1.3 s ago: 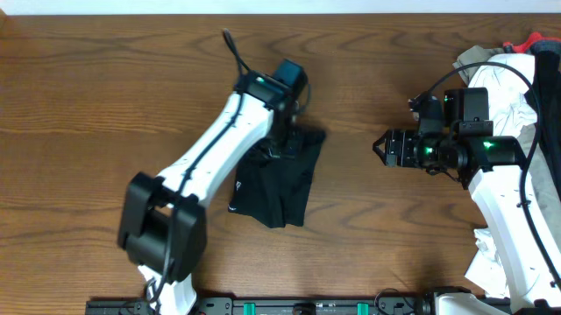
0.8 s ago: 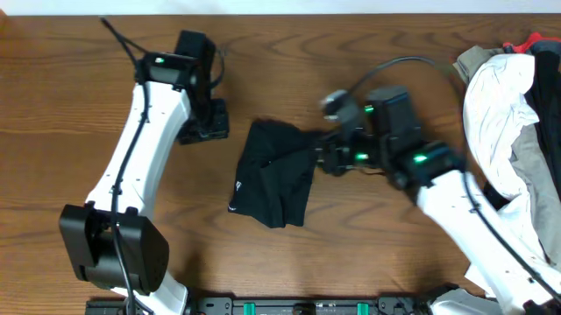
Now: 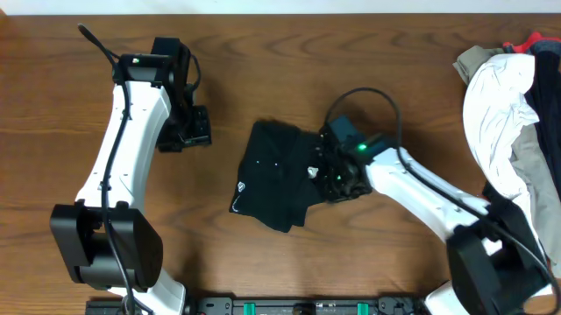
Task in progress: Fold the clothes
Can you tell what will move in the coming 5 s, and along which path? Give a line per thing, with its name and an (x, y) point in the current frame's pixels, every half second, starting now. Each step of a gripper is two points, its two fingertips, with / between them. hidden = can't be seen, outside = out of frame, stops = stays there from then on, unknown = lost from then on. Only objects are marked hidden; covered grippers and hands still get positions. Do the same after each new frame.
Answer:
black polo shirt with white logo: (279, 175) (283, 177) (286, 178) (289, 179) (291, 178) (294, 175) (298, 174) (302, 174) (305, 174) (308, 175) (310, 176)
robot's left gripper: (184, 148)/(207, 144) (199, 151)/(224, 148) (198, 164)/(223, 160) (223, 171)/(247, 168) (203, 174)/(225, 170) (206, 174)/(230, 168) (235, 165)/(263, 153) (266, 174)/(294, 162) (267, 175)/(295, 165) (271, 188)/(301, 184) (289, 181)/(291, 181)
robot's right gripper: (325, 194)/(331, 193) (284, 169)/(293, 164) (315, 217)/(321, 214) (302, 193)/(312, 188) (277, 221)/(279, 220) (290, 208)/(299, 204) (336, 162)/(360, 159) (345, 163)/(368, 161) (346, 167)/(369, 165) stops

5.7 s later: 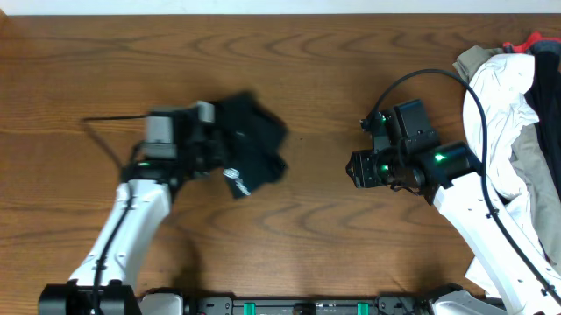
black polo shirt with white logo: (245, 144) (136, 145) (131, 152) stops
robot's left gripper: (228, 143)/(230, 142) (122, 153)/(124, 150) (118, 196)/(131, 170) (102, 168)/(127, 140) (178, 180)/(226, 197) (158, 190)/(210, 206) stops
robot's right gripper: (347, 169)/(369, 166) (349, 171)/(369, 169) (350, 175)/(370, 172) (348, 170)/(371, 167) (396, 139)/(444, 138) (408, 155)/(459, 151) (407, 171)/(457, 167) (406, 180)/(455, 176) (393, 193)/(435, 191) stops

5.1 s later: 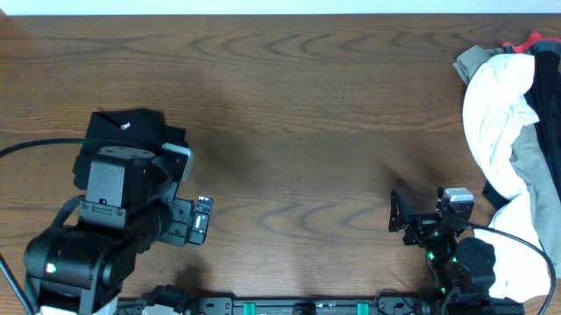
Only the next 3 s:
robot's left gripper: (157, 190)/(209, 205) (130, 159)/(191, 171) (149, 177)/(202, 188) (158, 185)/(208, 195) (175, 191)/(219, 202) stops

